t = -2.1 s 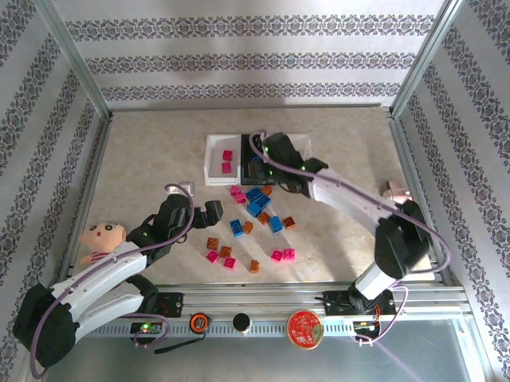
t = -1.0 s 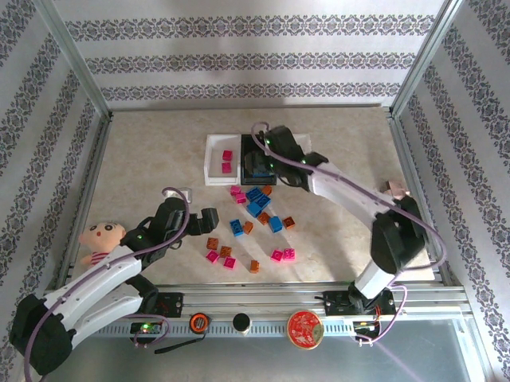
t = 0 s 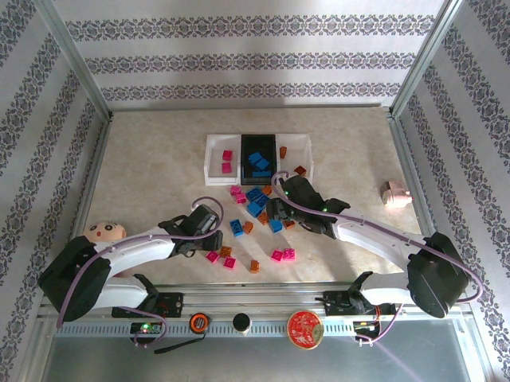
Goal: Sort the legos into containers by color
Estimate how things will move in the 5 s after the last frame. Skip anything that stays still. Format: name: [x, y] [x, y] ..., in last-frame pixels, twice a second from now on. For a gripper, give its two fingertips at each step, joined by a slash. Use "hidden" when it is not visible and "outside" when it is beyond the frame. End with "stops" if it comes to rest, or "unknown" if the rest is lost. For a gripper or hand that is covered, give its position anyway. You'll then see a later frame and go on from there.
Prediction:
blue lego brick: [275, 224] [275, 224] [275, 224] [275, 224] [275, 224] [275, 224] [275, 224] hidden hidden hidden [253, 165]
orange lego brick: [288, 223] [288, 223] [288, 223] [288, 223] [288, 223] [288, 223] hidden hidden hidden [284, 213] [284, 213]
robot's left gripper: [204, 238]/[218, 240] [208, 241]/[216, 242] [225, 216]/[233, 218] [275, 163]/[282, 165] [291, 144]/[306, 144] [268, 152]/[291, 154] [219, 187]/[244, 189] [202, 204]/[228, 204] [200, 207]/[226, 207] [196, 213]/[221, 213] [194, 217]/[220, 217]
robot's right gripper: [271, 206]/[287, 204] [273, 206]/[290, 204] [287, 202]/[304, 202] [297, 208]/[315, 209] [300, 211]/[317, 212] [288, 224]/[304, 223] [272, 234]/[287, 231] [268, 224]/[280, 221] [276, 225]/[283, 224] [258, 179]/[265, 178] [250, 152]/[263, 151]

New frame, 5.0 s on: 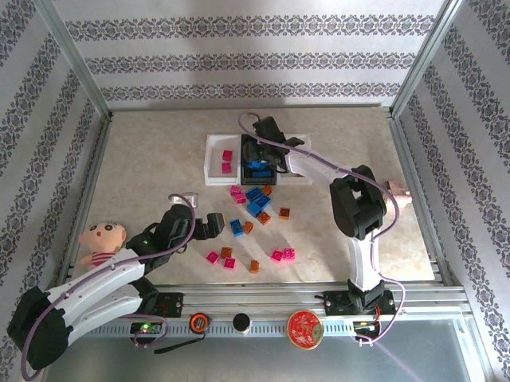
blue lego brick: [237, 228] [237, 228] [237, 228] hidden hidden hidden hidden hidden hidden [264, 148] [264, 148]
robot's left gripper: [194, 217]/[220, 217] [209, 222]/[232, 225] [219, 220]/[240, 223] [220, 223]/[236, 226] [218, 228]/[239, 232] [221, 231]/[234, 234] [228, 227]/[233, 228] [252, 167]/[257, 168] [260, 152]/[272, 153] [245, 156]/[265, 156] [209, 198]/[232, 197]
robot's right gripper: [250, 152]/[263, 151] [254, 165]/[270, 164] [264, 179]/[280, 179] [266, 180]/[283, 179] [267, 181]/[283, 181] [268, 184]/[285, 184] [272, 186]/[288, 186] [281, 192]/[298, 193] [286, 199]/[304, 199] [282, 207]/[299, 208] [277, 209]/[293, 210]

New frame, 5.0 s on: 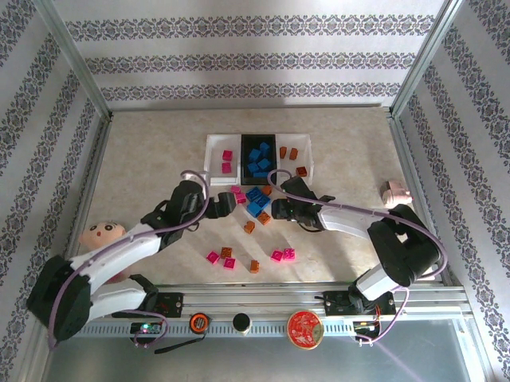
robot's left gripper: [210, 198]/[233, 197] [190, 210]/[215, 208] [187, 212]/[212, 210] [188, 217]/[212, 214] [189, 227]/[212, 224] [194, 256]/[216, 259] [200, 256]/[218, 260] [210, 254]/[219, 256] [214, 192]/[222, 192] [218, 152]/[230, 150] [209, 154]/[228, 150]
robot's right gripper: [277, 209]/[293, 209] [279, 212]/[287, 212] [287, 171]/[294, 171] [284, 155]/[298, 156] [286, 165]/[302, 166] [285, 183]/[301, 184] [286, 182]/[302, 184] [290, 185]/[306, 187] [293, 192]/[309, 194] [293, 210]/[310, 211] [291, 227]/[308, 227]

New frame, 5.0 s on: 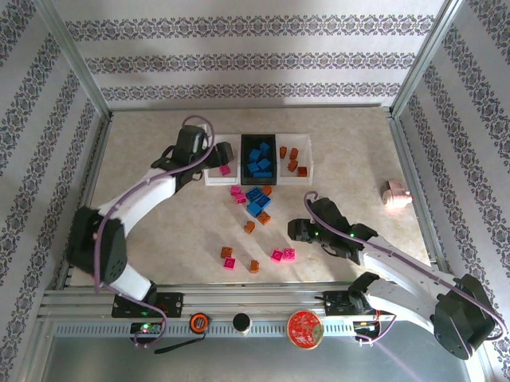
pink lego brick: [289, 254] hidden [289, 254] hidden hidden hidden hidden hidden [232, 162] stops
robot's left gripper: [209, 154]/[228, 151] [196, 195]/[218, 190] [194, 197]/[216, 191] [192, 200]/[215, 195] [187, 202]/[210, 197] [178, 210]/[202, 204] [177, 217]/[201, 211] [178, 218]/[202, 212] [178, 222]/[202, 215] stops
robot's right gripper: [291, 228]/[308, 228] [285, 254]/[301, 252] [288, 265]/[303, 261] [283, 258]/[296, 255] [282, 243]/[290, 240] [226, 170]/[233, 168] [211, 159]/[225, 155] [234, 183]/[250, 177] [267, 243]/[284, 237] [262, 255]/[279, 248] [267, 254]/[277, 249]

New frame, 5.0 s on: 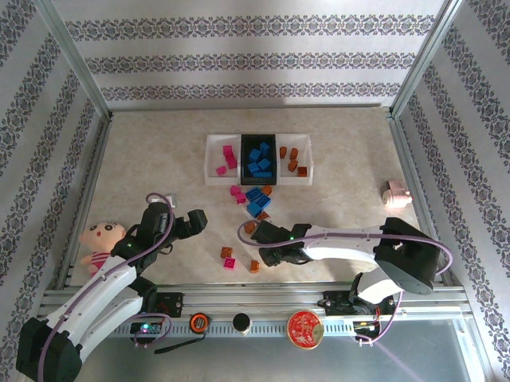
orange lego brick: [249, 227] [249, 227] [249, 227] [249, 227] [249, 227] hidden hidden hidden hidden hidden [293, 160]
robot's left gripper: [179, 223]/[203, 216] [179, 222]/[203, 216] [179, 223]/[203, 216] [185, 228]/[208, 221] [208, 232]/[230, 234] [237, 228]/[253, 235] [244, 227]/[251, 230] [266, 199]/[271, 202] [289, 159]/[294, 161] [287, 146]/[305, 150] [249, 164]/[275, 171]
robot's right gripper: [267, 254]/[277, 249] [241, 196]/[251, 192] [214, 163]/[223, 161] [208, 154]/[224, 151] [230, 170]/[247, 168] [279, 188]/[296, 189] [295, 201]/[312, 202] [299, 208]/[316, 210] [304, 215]/[321, 216] [304, 218]/[321, 220] [276, 241]/[293, 236]

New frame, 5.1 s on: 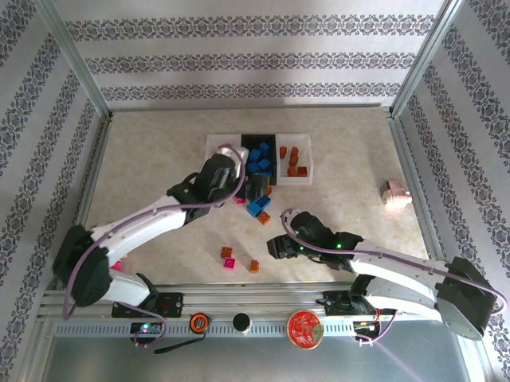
orange lego brick: [254, 267] hidden hidden hidden hidden hidden hidden [283, 160] stops
robot's left gripper: [238, 172]/[264, 179] [192, 206]/[219, 208] [188, 212]/[215, 214] [187, 213]/[214, 214] [186, 213]/[213, 214] [185, 215]/[213, 216] [186, 218]/[213, 218] [192, 228]/[219, 230] [201, 240]/[226, 244] [209, 243]/[232, 247] [214, 241]/[237, 247]
robot's right gripper: [270, 244]/[287, 238] [253, 256]/[269, 245] [244, 268]/[258, 254] [252, 270]/[260, 261] [257, 246]/[263, 241] [275, 173]/[283, 172] [280, 148]/[296, 150] [273, 163]/[291, 163] [267, 211]/[285, 206] [272, 221]/[290, 216] [273, 221]/[291, 216]

